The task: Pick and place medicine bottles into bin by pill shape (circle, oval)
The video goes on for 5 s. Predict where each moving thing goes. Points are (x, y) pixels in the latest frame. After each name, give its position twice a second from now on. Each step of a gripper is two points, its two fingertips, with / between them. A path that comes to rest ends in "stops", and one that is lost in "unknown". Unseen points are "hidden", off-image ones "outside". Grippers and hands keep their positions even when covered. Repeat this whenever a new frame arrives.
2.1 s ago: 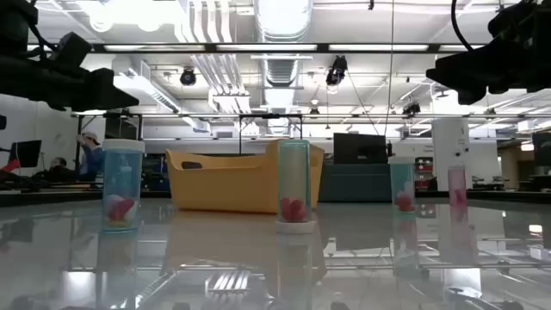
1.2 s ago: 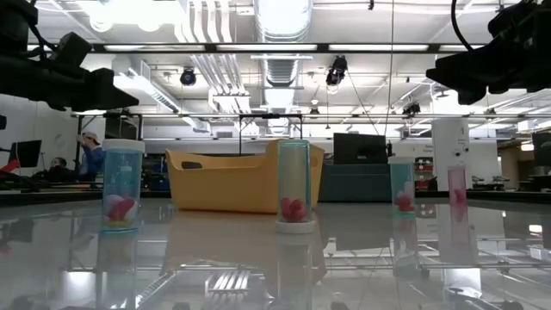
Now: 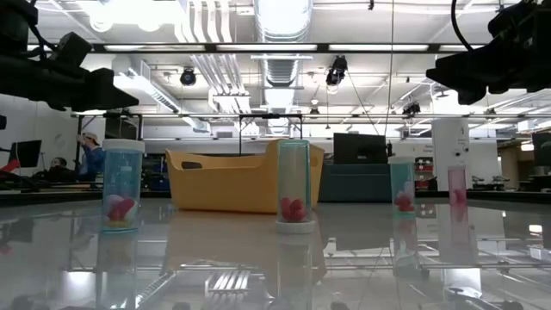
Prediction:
robot's left gripper: (128, 106)/(135, 107) (128, 106)/(136, 107) (128, 106)/(135, 107) (128, 106)/(135, 107) (132, 104)/(138, 91) (131, 104)/(137, 91) (129, 95)/(134, 81) (140, 62)/(143, 47) (168, 48)/(174, 35) (154, 92)/(167, 85) (130, 136)/(145, 136)
robot's right gripper: (435, 86)/(426, 93) (435, 86)/(426, 93) (435, 86)/(426, 93) (434, 83)/(426, 92) (430, 81)/(425, 98) (424, 52)/(422, 66) (435, 10)/(433, 23) outside/(434, 8) stops

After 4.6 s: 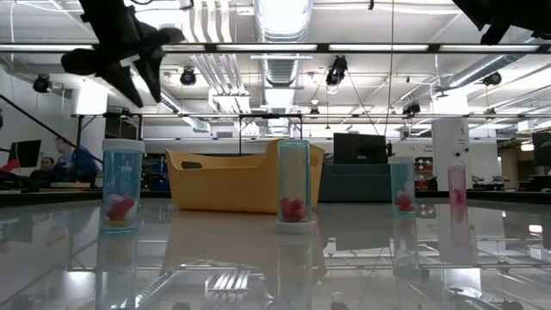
clear bottle with red pills: (126, 187) (126, 187) (126, 187) (126, 187) (126, 187) (130, 179) (140, 163) (154, 146) (209, 110) (239, 117) (245, 149)
robot's left gripper: (142, 106)/(156, 102) (129, 143)/(144, 144) (126, 161)/(140, 164) (124, 161)/(140, 166) (122, 162)/(142, 167) (123, 173)/(141, 177) (127, 174)/(136, 176) (153, 132)/(162, 133) (215, 89)/(223, 85) (230, 113)/(238, 110) (245, 139)/(252, 139)

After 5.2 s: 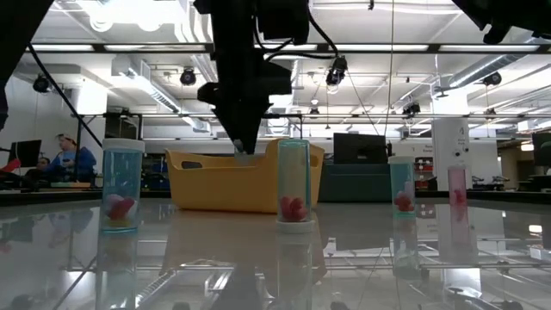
clear bottle with red pills: (244, 160) (243, 172) (238, 177) (238, 180) stops
robot's left gripper: (241, 150)/(247, 151) (240, 161)/(247, 162) (237, 164)/(243, 166) (234, 163)/(245, 167) (235, 132)/(246, 132) (284, 72)/(286, 68) (265, 54)/(263, 52) (235, 40)/(236, 40) (224, 62)/(225, 62) (222, 36)/(223, 33) (200, 9)/(201, 3)
robot's right gripper: outside/(435, 7) outside/(435, 7) outside/(435, 7) outside/(435, 7) outside/(435, 7) (433, 3)/(433, 12) (427, 16)/(426, 30) (414, 15)/(413, 32) (386, 21)/(387, 38) (388, 32)/(393, 54) (465, 38)/(477, 54)

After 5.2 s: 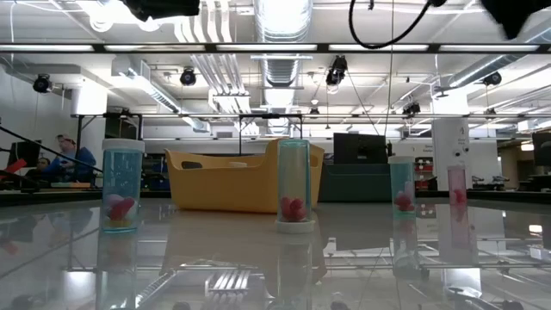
pale blue pill bottle: hidden hidden hidden hidden hidden hidden hidden (537, 105) (343, 36) (343, 88) (361, 122)
robot's left gripper: (196, 10)/(197, 3) (201, 17)/(201, 11) (200, 15)/(200, 9) (201, 15)/(201, 9) (201, 15)/(201, 10) (201, 15)/(201, 10) (201, 16)/(201, 10) (202, 20)/(203, 12) (208, 24)/(208, 16) stops
robot's right gripper: (514, 12)/(527, 32) outside outside outside outside outside outside (534, 76)/(542, 87) (340, 27)/(345, 37) (341, 83)/(346, 85) (357, 118)/(361, 118)

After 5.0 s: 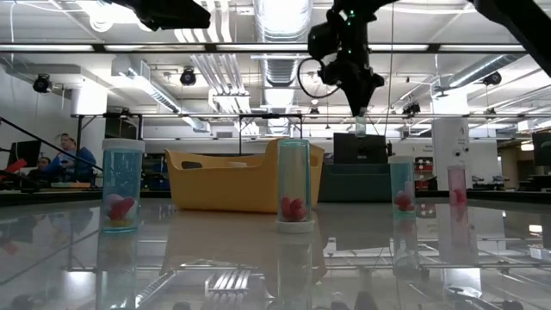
pale blue pill bottle: (361, 122) (356, 144) (352, 163) (348, 169) (345, 181) stops
robot's left gripper: (207, 23)/(207, 17) (207, 24)/(207, 19) (207, 24)/(207, 19) (207, 24)/(207, 19) (207, 24)/(207, 19) (207, 24)/(207, 19) (206, 26)/(207, 19) (213, 40)/(216, 30) (223, 45)/(224, 19) (180, 25)/outside outside
robot's right gripper: (357, 118)/(361, 118) (356, 141)/(360, 141) (348, 161)/(352, 161) (341, 165)/(346, 164) (339, 178)/(345, 177) (333, 174)/(343, 173) (323, 138)/(332, 140) (301, 83)/(307, 90) (314, 37)/(314, 46) (342, 7)/(336, 17) (344, 6)/(337, 16)

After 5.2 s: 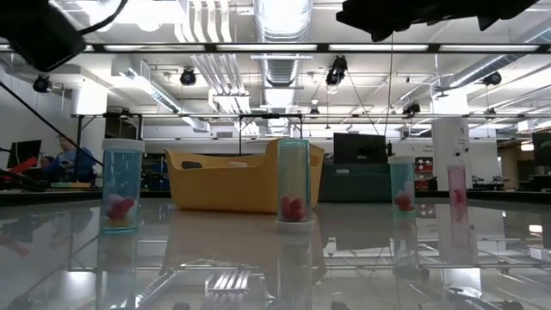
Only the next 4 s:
clear bottle with brownish pills: hidden hidden hidden hidden hidden (79, 102) (176, 105) (211, 127) (209, 153)
robot's left gripper: outside outside outside outside outside (72, 94)/(80, 86) (172, 90)/(179, 83) (201, 117)/(204, 113) (202, 149)/(204, 148)
robot's right gripper: (341, 6)/(335, 16) (333, 16)/(328, 25) (332, 16)/(327, 25) (332, 16)/(327, 25) (332, 17)/(327, 26) (332, 18)/(327, 26) (332, 18)/(327, 27) (332, 22)/(327, 30) (332, 23)/(327, 31)

